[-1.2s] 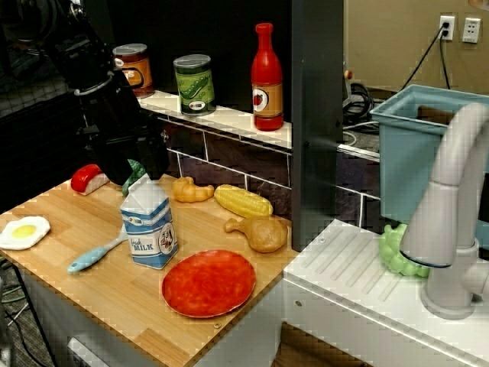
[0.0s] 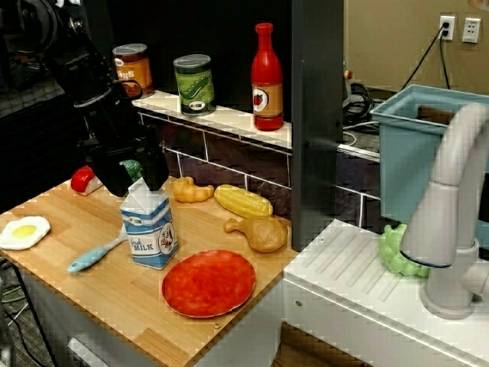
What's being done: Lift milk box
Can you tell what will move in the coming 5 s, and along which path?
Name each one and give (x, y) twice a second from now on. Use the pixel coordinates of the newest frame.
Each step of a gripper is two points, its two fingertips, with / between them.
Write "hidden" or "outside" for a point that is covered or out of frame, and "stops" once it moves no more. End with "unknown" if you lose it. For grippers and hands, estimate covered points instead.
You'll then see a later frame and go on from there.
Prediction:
blue and white milk carton: (150, 225) (150, 225) (150, 225) (150, 225) (150, 225) (154, 225) (160, 218) (163, 193) (166, 162) (171, 136) (180, 115)
red plate: (209, 283) (209, 283) (209, 283) (209, 283) (209, 283) (214, 285) (221, 288) stops
black robot gripper: (120, 194)/(155, 188) (120, 193)/(155, 187) (121, 192)/(155, 186) (126, 189)/(151, 184) (134, 184)/(144, 183) (135, 183)/(145, 182) (136, 175)/(146, 174) (137, 150)/(147, 148) (138, 117)/(148, 115) (141, 90)/(151, 88) (149, 68)/(159, 66)

